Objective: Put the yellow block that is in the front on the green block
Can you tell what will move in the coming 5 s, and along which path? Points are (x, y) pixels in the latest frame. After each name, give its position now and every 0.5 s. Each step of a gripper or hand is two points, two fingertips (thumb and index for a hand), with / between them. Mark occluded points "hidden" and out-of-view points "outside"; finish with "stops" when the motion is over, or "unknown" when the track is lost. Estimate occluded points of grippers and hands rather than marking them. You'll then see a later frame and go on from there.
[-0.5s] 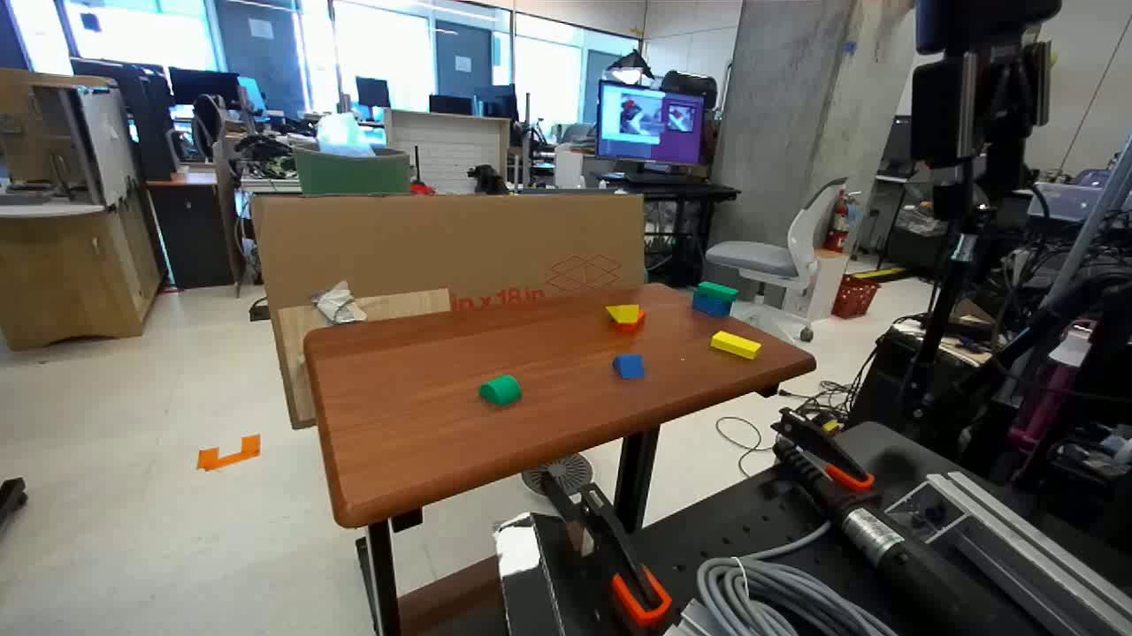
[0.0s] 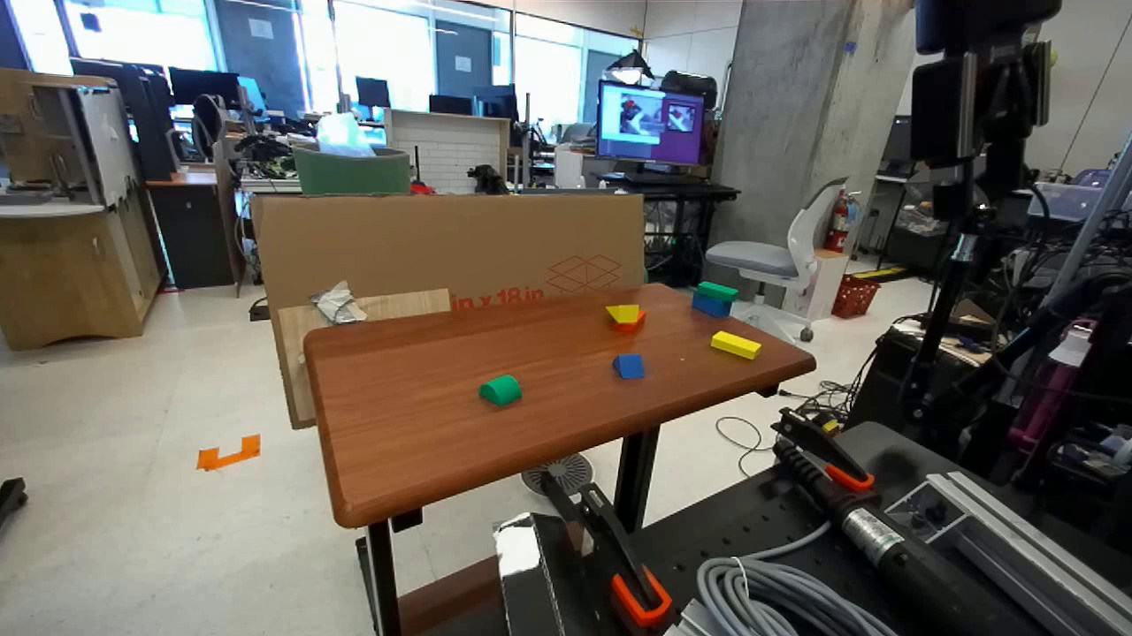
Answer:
human hand holding a white controller: outside outside outside outside outside outside (1121, 420)/(1110, 438) (1110, 434)/(1096, 455) (1101, 446)/(1083, 466) (1095, 458)/(1074, 468) outside
gripper: (1004, 189)/(958, 215) (1004, 189)/(957, 215) (956, 179)/(903, 210) (851, 204)/(790, 227) (782, 248)/(725, 267) (790, 253)/(750, 280) (772, 266)/(739, 295) (754, 299)/(727, 326) (751, 325)/(729, 350) (749, 341)/(729, 365) (726, 343)/(717, 356)

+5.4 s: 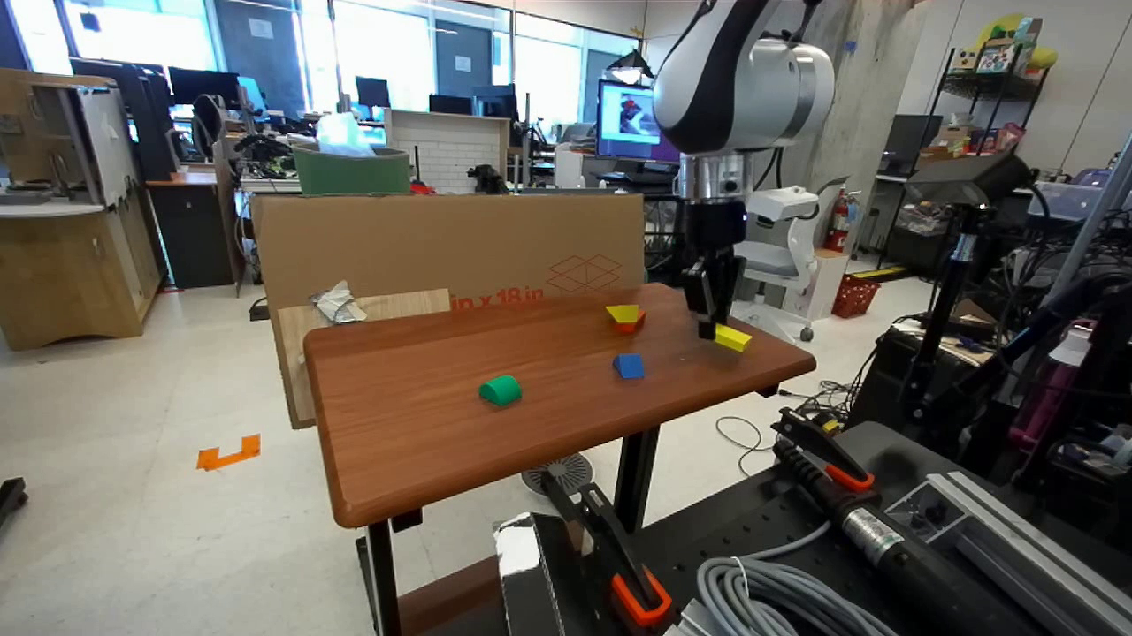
yellow rectangular block: (725, 336) (742, 290) (759, 244) (759, 238) (742, 251) (730, 263) (724, 275) stops
human hand holding a white controller: outside outside (1042, 352)/(1015, 371) (1034, 356)/(1005, 375) (1018, 366)/(989, 387) (1007, 379)/(980, 400) (1004, 386)/(979, 407) (1013, 380)/(985, 405) outside outside outside
gripper: (718, 331)/(709, 338) (730, 250)/(718, 255) (759, 214)/(747, 219) (754, 236)/(742, 241) (740, 248)/(728, 253) (726, 262)/(715, 267) (720, 273)/(709, 279) (719, 274)/(705, 284) (731, 228)/(706, 247) (740, 186)/(710, 197) (750, 176)/(713, 175)

